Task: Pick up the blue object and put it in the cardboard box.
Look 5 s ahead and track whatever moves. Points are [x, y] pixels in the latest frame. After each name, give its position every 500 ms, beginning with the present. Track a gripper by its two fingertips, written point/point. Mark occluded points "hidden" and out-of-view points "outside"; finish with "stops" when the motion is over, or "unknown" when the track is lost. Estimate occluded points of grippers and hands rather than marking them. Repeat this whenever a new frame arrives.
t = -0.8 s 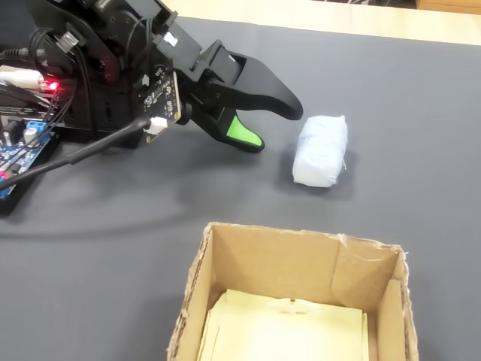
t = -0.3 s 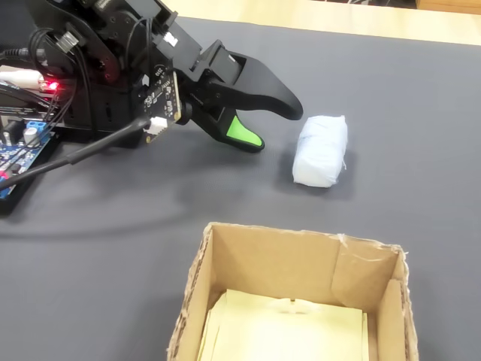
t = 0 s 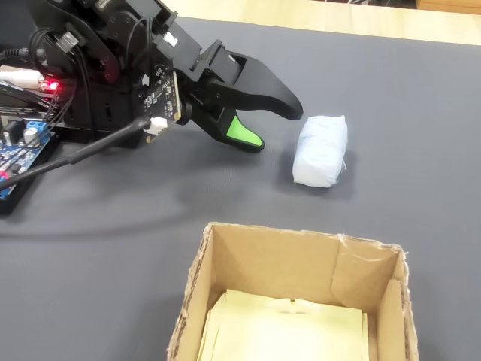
light blue yarn spool: [320, 151] [320, 151] [320, 151] [320, 151] [320, 151] [320, 151] [320, 151] [320, 151] [320, 151] [338, 147] [355, 144]
black robot gripper: [261, 147]/[298, 115] [261, 147]/[298, 115] [261, 147]/[298, 115] [261, 147]/[298, 115] [261, 147]/[298, 115] [261, 147]/[300, 113] [266, 135]/[315, 106] [279, 137]/[335, 121] [293, 154]/[353, 153] [317, 158]/[371, 143] [341, 162]/[388, 134]

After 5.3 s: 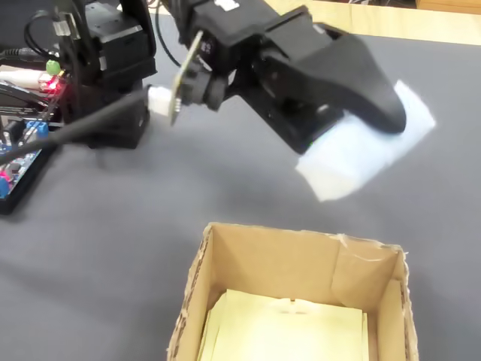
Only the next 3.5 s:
light blue yarn spool: [365, 141] [308, 207] [307, 284] [324, 333] stops
black robot gripper: [356, 164]/[398, 128] [302, 217]/[331, 213] [324, 219]/[352, 205] [357, 170]/[394, 123] [334, 125]/[372, 68] [284, 137]/[321, 92] [263, 150]/[302, 113] [259, 152]/[299, 116]

